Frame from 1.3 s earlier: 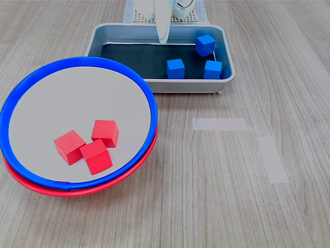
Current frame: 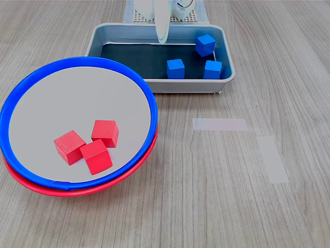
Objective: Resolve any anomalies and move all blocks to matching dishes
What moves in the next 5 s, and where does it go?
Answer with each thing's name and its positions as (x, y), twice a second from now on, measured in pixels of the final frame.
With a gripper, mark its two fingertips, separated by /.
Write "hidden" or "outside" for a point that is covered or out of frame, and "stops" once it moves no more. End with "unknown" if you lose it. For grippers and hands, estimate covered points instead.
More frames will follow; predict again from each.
blue-rimmed bowl: (78, 123) (75, 125) (71, 126) (68, 127) (72, 125) (74, 125) (74, 126) (74, 126) (78, 122) (114, 103) (214, 116)
red-rimmed bowl: (80, 135) (78, 136) (75, 138) (73, 139) (75, 137) (76, 137) (76, 137) (76, 137) (75, 141) stops
red cube: (105, 134) (102, 133) (99, 133) (95, 132) (99, 133) (101, 134) (101, 134) (102, 135) (106, 130) (142, 113) (227, 119)
red cube: (96, 157) (94, 158) (92, 159) (90, 160) (93, 158) (94, 158) (94, 159) (94, 159) (103, 156) (144, 139) (240, 147)
red cube: (70, 147) (67, 149) (65, 150) (62, 152) (66, 150) (67, 149) (67, 150) (67, 151) (73, 147) (112, 131) (207, 144)
white robot gripper: (162, 43)/(162, 40) (143, 50)/(141, 50) (124, 56)/(121, 60) (105, 63)/(101, 69) (113, 47)/(117, 53) (112, 49)/(117, 55) (104, 61)/(105, 69) (96, 73)/(92, 83) (91, 69)/(84, 77) (113, 49)/(111, 57) (174, 60)/(185, 68)

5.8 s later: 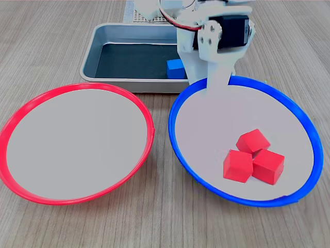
blue-rimmed bowl: (246, 141) (239, 137) (236, 131) stops
red cube: (253, 143) (246, 138) (241, 133) (241, 133) (242, 133) (242, 126) (206, 104) (92, 125) (98, 149) stops
red cube: (268, 167) (258, 160) (249, 153) (249, 153) (249, 153) (248, 153) (248, 153) (248, 153) (248, 153) (248, 153) (244, 154)
red cube: (238, 166) (229, 158) (221, 148) (221, 148) (221, 148) (221, 148) (220, 148) (220, 148) (220, 148) (220, 148) (218, 147)
white robot gripper: (199, 94)/(216, 102) (185, 81)/(201, 88) (166, 40)/(183, 43) (206, 91)/(236, 95) (217, 114)/(258, 116) (223, 124)/(256, 123) (191, 102)/(220, 105) (81, 105)/(102, 119) (147, 110)/(178, 125) (236, 120)/(267, 138) (236, 139)/(263, 155)

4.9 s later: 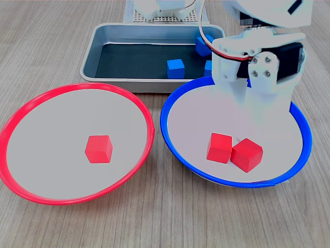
red cube: (98, 149) (98, 149) (102, 149) (110, 148) (115, 147) stops
red cube: (246, 155) (236, 149) (201, 145) (132, 158) (94, 166) stops
red cube: (220, 148) (209, 143) (207, 143) (207, 143) (207, 143) (207, 143) (207, 143) (207, 140) (196, 111) (131, 86) (51, 128)
white robot gripper: (237, 139)/(266, 154) (230, 136)/(251, 158) (186, 123)/(200, 144) (100, 117)/(98, 137) (90, 101)/(89, 118) (192, 88)/(195, 102) (209, 124)/(207, 147) (209, 129)/(207, 153) (196, 104)/(200, 126) (135, 80)/(134, 100) (62, 101)/(58, 119)

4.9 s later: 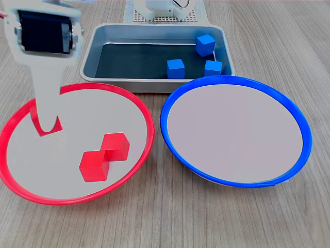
red cube: (46, 119) (70, 162) stops
blue cube: (175, 69) (175, 69) (175, 69) (174, 68) (175, 59) (195, 50) (217, 106) (231, 140) stops
white robot gripper: (55, 112)/(47, 132) (90, 58)/(102, 69) (154, 33)/(164, 51) (165, 56)/(178, 76) (170, 54)/(179, 70) (187, 41)/(204, 57) (199, 73)/(232, 83) (194, 58)/(225, 63) (200, 30)/(214, 39) (210, 49)/(216, 65) (212, 58)/(215, 78)

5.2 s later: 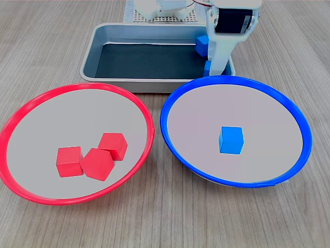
blue cube: (231, 140) (231, 140) (231, 140) (231, 146) (231, 152) stops
blue cube: (212, 70) (211, 67) (212, 53) (229, 104) (231, 128) stops
white robot gripper: (211, 60)/(213, 79) (209, 61)/(209, 79) (208, 48)/(209, 67) (206, 49)/(218, 68) (187, 25)/(203, 42) (180, 28)/(198, 46) (187, 36)/(206, 54) (190, 39)/(207, 58) (194, 43)/(207, 62) (195, 44)/(208, 61) (194, 41)/(209, 57)

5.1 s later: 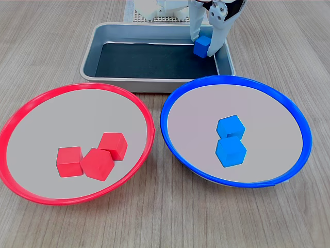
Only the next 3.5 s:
blue cube: (203, 47) (197, 43) (193, 39) (200, 85) (207, 132) (209, 132) (210, 132) (212, 132)
white robot gripper: (194, 41)/(209, 56) (191, 37)/(204, 52) (188, 33)/(200, 50) (200, 63)/(217, 74) (211, 94)/(234, 98) (195, 76)/(209, 78) (178, 59)/(184, 57) (165, 44)/(164, 41)

